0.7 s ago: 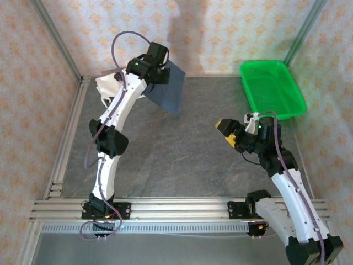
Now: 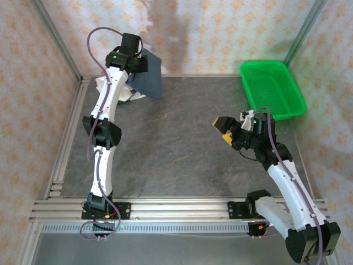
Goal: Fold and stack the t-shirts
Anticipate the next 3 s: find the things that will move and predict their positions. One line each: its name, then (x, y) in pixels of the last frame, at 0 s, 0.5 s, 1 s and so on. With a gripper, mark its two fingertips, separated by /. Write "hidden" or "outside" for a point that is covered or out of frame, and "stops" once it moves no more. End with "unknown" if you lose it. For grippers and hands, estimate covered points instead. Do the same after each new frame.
folded dark blue t-shirt: (143, 73) (135, 68) (129, 72) (123, 78) (121, 83) stops
robot's left gripper: (141, 65)/(141, 65) (130, 59)/(131, 59) (121, 65)/(122, 65) (110, 76)/(114, 73) (67, 87)/(81, 73) (94, 123)/(112, 114) (98, 121)/(117, 115)
robot's right gripper: (214, 124)/(223, 135) (213, 124)/(222, 135) (213, 125)/(222, 137) (211, 126)/(220, 139) (214, 124)/(225, 135) (252, 119)/(268, 131) (253, 128)/(269, 139)

